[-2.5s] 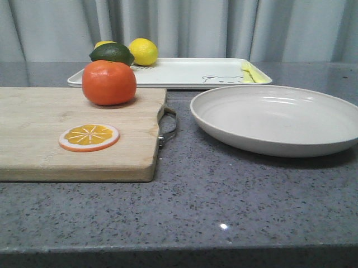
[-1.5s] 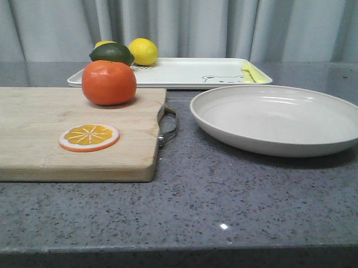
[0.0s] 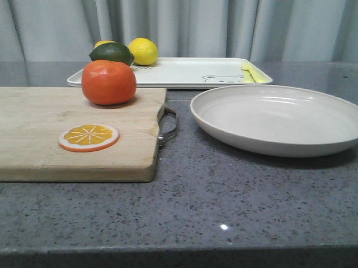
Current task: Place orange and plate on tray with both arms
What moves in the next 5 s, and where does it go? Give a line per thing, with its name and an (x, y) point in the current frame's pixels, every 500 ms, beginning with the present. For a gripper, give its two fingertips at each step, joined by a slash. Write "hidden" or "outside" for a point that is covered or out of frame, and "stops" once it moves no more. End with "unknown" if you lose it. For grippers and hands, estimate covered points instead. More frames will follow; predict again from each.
whole orange: (109, 83) (109, 83) (109, 83) (109, 83) (109, 83) (109, 83) (110, 83) (111, 81) (145, 63) (207, 51) (237, 75)
robot's left gripper: outside outside outside outside (84, 32)/(119, 24) (99, 60)/(132, 54) (99, 74)/(132, 69) (100, 78)/(129, 73) (119, 54)/(147, 48) (230, 48)/(268, 41) (253, 88)/(292, 87)

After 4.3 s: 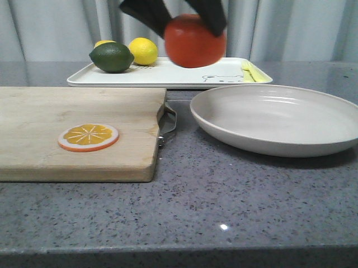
whole orange: (195, 41) (225, 65) (255, 90) (268, 101) stops
robot's left gripper: (182, 37)/(215, 30) (254, 80)/(293, 77) (253, 93)/(291, 92) (251, 92)/(294, 91) (256, 70)/(301, 66) (246, 20)/(263, 18) outside (69, 6)/(69, 6) outside outside outside

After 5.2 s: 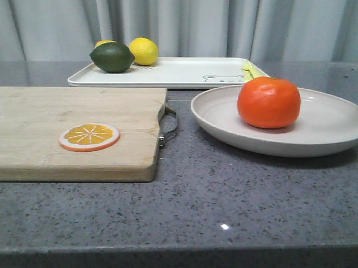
whole orange: (268, 103) (268, 103) (268, 103) (272, 102) (258, 87) (229, 51) (202, 28) (189, 43) (186, 58) (185, 61) (182, 61)
round white plate: (277, 120) (277, 120) (277, 120) (280, 120) (270, 102) (246, 63) (214, 39) (199, 51) (195, 64) (194, 68) (192, 68)
robot's right gripper: outside (353, 96)/outside (344, 117)/outside (348, 114)/(354, 115) (344, 101)/(348, 102) (310, 48)/(313, 49) (270, 37)/(272, 38) (248, 52)/(249, 53) (242, 69)/(243, 70) (240, 68)/(244, 70) (238, 41)/(246, 46)

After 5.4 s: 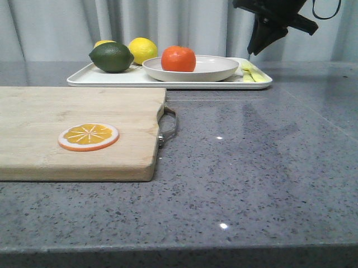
robot's right gripper: (256, 52)/(259, 53) (267, 4)/(267, 4) outside outside outside outside stops

